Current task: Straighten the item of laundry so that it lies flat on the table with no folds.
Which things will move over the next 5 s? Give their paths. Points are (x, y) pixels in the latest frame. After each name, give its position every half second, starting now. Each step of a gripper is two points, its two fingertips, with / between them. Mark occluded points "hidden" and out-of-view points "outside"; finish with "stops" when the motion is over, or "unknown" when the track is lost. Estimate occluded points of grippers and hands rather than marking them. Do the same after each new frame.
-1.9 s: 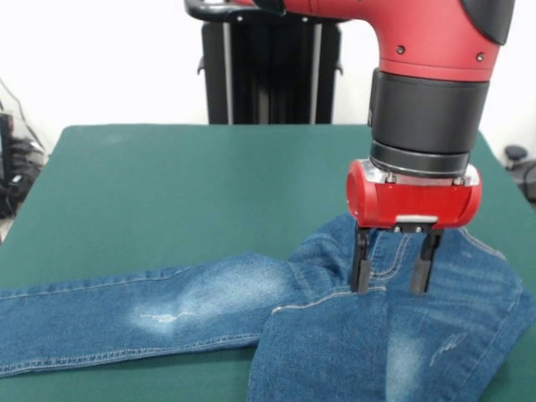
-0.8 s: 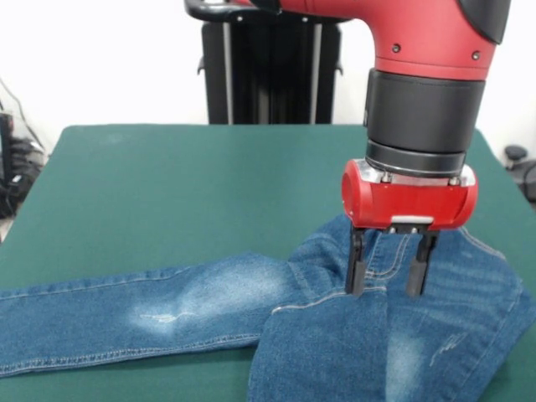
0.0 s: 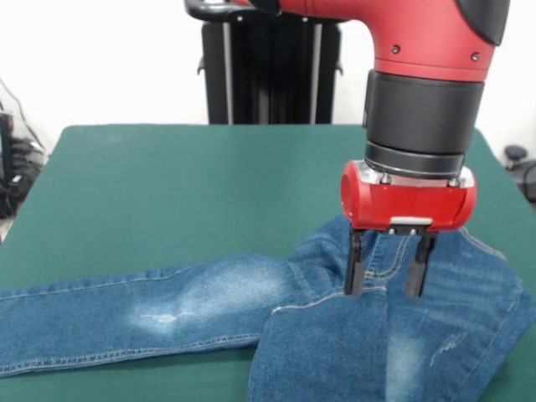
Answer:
gripper: (408, 299)/(363, 297) (406, 300)/(361, 298) (391, 301)/(346, 299) (366, 303)/(320, 300) (362, 303)/(317, 300) (360, 296)/(316, 293) (363, 295)/(319, 292) (383, 294)/(340, 293) (424, 295)/(381, 295) (426, 296)/(384, 297) (413, 294)/(371, 293)

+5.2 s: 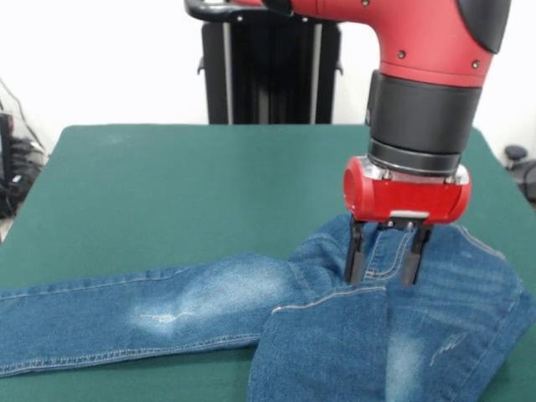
gripper: (402, 287)/(360, 285) (420, 287)/(378, 284) (446, 289)/(405, 286) (425, 283)/(386, 279) (393, 276)/(356, 272) (348, 292)/(309, 286) (340, 314)/(301, 308) (343, 316)/(303, 310) (338, 312)/(298, 306) (318, 306)/(280, 300) (320, 301)/(283, 295)

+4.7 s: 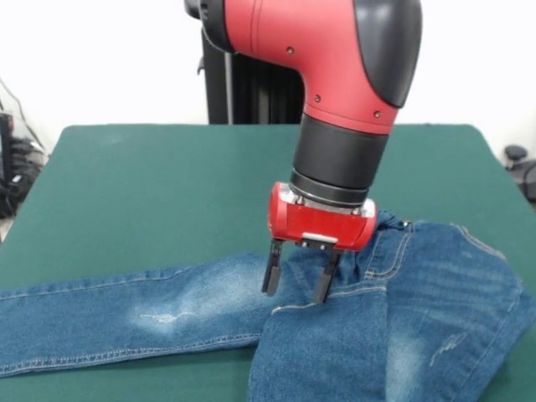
gripper: (314, 304)/(276, 298) (323, 302)/(286, 295) (337, 308)/(300, 302) (343, 312)/(306, 304) (345, 312)/(307, 305) (346, 312)/(308, 305) (348, 312)/(310, 305) (352, 317)/(314, 310) (339, 320)/(339, 319) (340, 319)/(340, 319) (348, 315)/(348, 315)

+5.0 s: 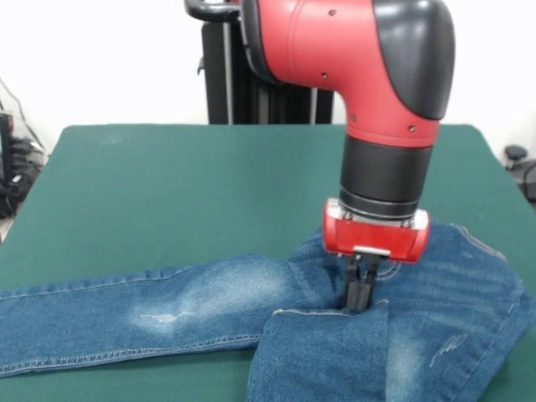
gripper: (350, 314)/(350, 314) (392, 293)/(392, 293) (390, 291)/(389, 290) (389, 295)/(349, 289) (391, 291)/(352, 286) (405, 293)/(366, 288) (414, 309)/(374, 305) (425, 327)/(383, 324) (408, 346)/(367, 344) (390, 349)/(351, 347) (381, 346)/(341, 344)

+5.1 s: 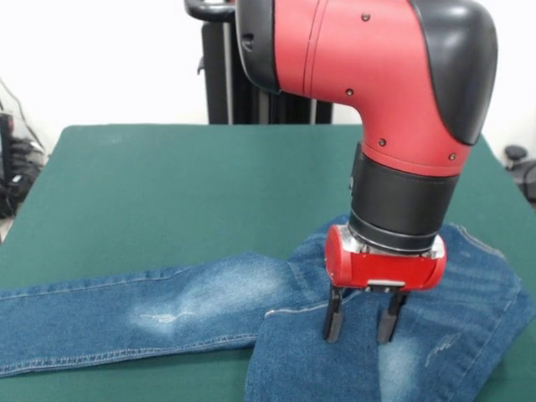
gripper: (380, 346)/(340, 343) (376, 345)/(336, 342) (379, 345)/(339, 342) (380, 345)/(340, 342) (379, 346)/(339, 342) (357, 346)/(357, 346) (351, 351)/(351, 351) (355, 348)/(355, 348) (356, 344)/(356, 344) (336, 338)/(336, 338) (303, 336)/(303, 336)

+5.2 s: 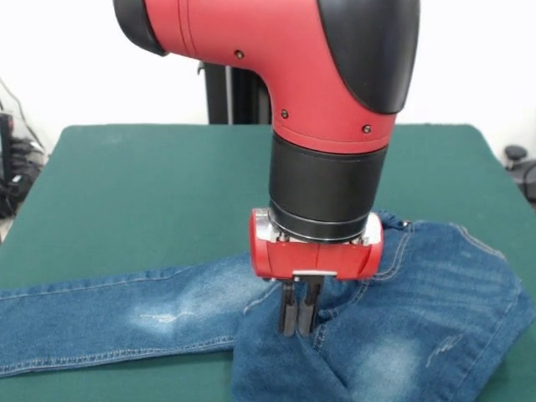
gripper: (298, 336)/(298, 336) (309, 350)/(309, 350) (320, 371)/(320, 371) (321, 384)/(321, 384) (329, 383)/(329, 383) (334, 389)/(334, 389) (337, 395)/(337, 395) outside outside outside outside

